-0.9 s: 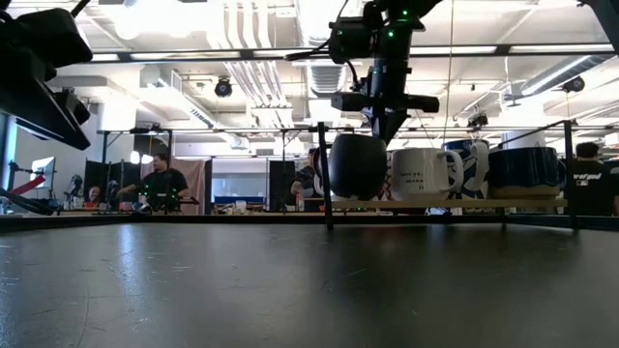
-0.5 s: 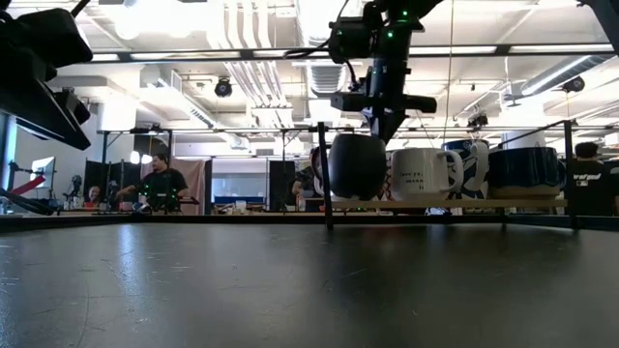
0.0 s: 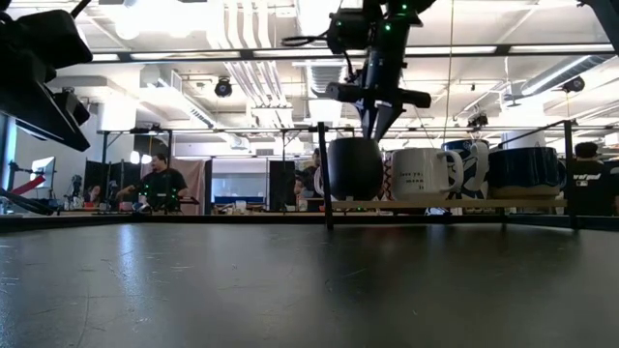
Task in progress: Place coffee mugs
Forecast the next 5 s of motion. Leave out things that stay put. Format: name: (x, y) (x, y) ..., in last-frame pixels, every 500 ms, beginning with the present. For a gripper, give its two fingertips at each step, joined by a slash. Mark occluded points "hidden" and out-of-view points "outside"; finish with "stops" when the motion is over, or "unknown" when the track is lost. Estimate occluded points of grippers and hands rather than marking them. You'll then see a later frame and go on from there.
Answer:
left gripper: (90, 145)/(83, 150) (94, 129)/(88, 134) (92, 64)/(100, 84) (110, 42)/(120, 64) (124, 44)/(136, 65) (133, 58)/(142, 76) (133, 58)/(142, 76) (133, 56)/(141, 75) (130, 53)/(140, 73) (139, 61)/(145, 78) (147, 69)/(150, 84)
right gripper: (367, 142)/(374, 144) (355, 113)/(365, 115) (399, 96)/(407, 99) (437, 86)/(441, 96) (460, 98)/(461, 109) (478, 119)/(483, 129) (485, 141)/(488, 148) (491, 121)/(485, 131) (494, 59)/(485, 73) (502, 15)/(493, 29) (511, 1)/(502, 8)

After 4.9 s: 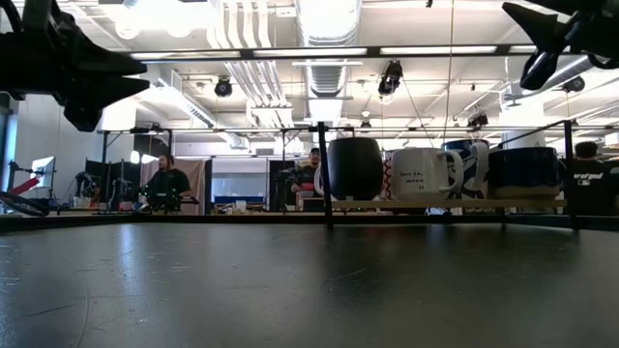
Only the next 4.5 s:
right gripper: (514, 0)/(503, 6) (503, 3)/(497, 15) stops

